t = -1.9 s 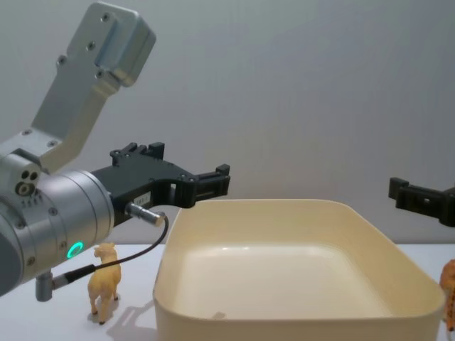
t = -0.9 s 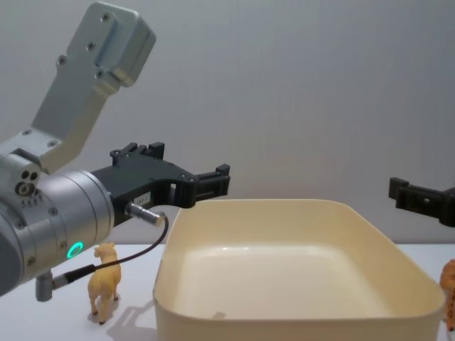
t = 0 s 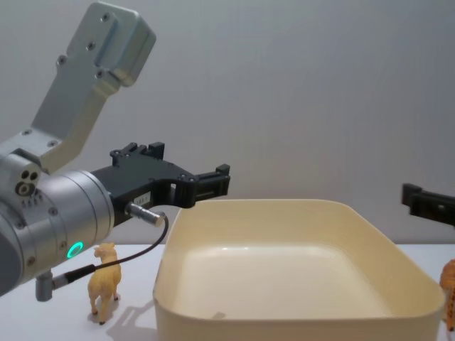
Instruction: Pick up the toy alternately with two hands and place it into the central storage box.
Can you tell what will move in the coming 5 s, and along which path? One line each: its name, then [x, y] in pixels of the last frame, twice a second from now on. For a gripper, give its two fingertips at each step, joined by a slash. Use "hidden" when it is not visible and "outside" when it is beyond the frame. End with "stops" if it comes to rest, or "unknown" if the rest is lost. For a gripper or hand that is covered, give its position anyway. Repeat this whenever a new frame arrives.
black toy panther: hidden hidden hidden hidden hidden hidden hidden [442, 139] [362, 136] [310, 185] [265, 240]
right gripper: [406, 195]/[454, 180] outside outside outside outside outside outside outside [365, 134]/[374, 128] [298, 165]/[329, 158] [305, 172]/[352, 163]

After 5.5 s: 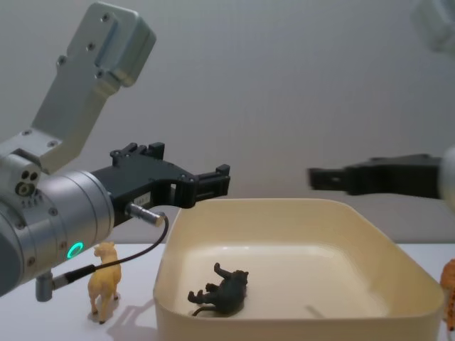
orange toy tiger: [449, 290] [449, 290] [449, 290] [449, 290] [449, 290] [449, 288] [441, 280] [439, 236] [414, 158] [356, 117] [317, 132]
right gripper: [311, 178]/[374, 168] [398, 193]/[441, 183] outside [440, 267]/[454, 259] [439, 281]/[454, 273] [443, 296]/[454, 287] [445, 299]/[454, 291] [432, 249]/[446, 243] [403, 167]/[417, 162] [346, 120]/[359, 117] [306, 133]/[318, 128]

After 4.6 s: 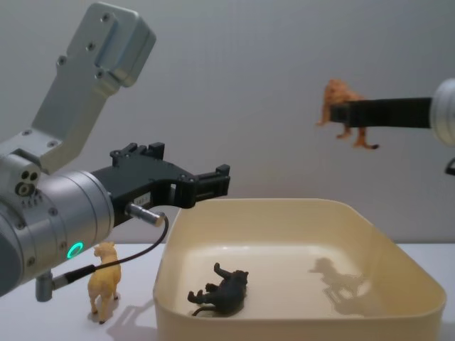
orange toy tiger: [343, 111] [310, 137] [303, 267] [306, 291] stops
left gripper: [225, 178]/[159, 153] [225, 178]/[159, 153] [225, 178]/[159, 153] [225, 178]/[159, 153] [220, 188]/[155, 162] [169, 220]/[104, 197] [110, 238]/[43, 228] [117, 252]/[55, 242] [130, 260]/[74, 248] [123, 276]/[79, 266] [115, 282]/[100, 275]
right gripper: [333, 113]/[346, 110] [299, 138]/[311, 133] [287, 149]/[318, 141] [291, 151]/[323, 142] [332, 145]/[365, 137] [345, 143]/[378, 136] [348, 142]/[382, 134] stops

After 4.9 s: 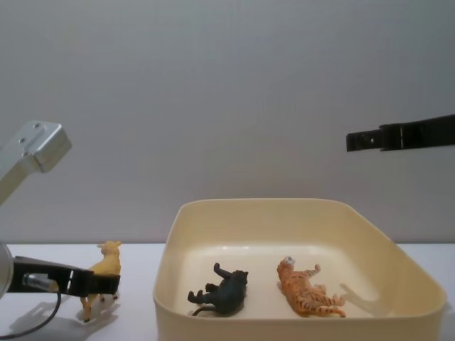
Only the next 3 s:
yellow toy sheep: [102, 277] [99, 261] [103, 243] [133, 216] [164, 190] [185, 182] [207, 190]
left gripper: [116, 284]/[101, 278] [111, 271]/[96, 265] [113, 255]/[99, 249] [143, 227]/[130, 219] [173, 200]/[161, 190] [193, 193]/[181, 184] [216, 200]/[203, 192]

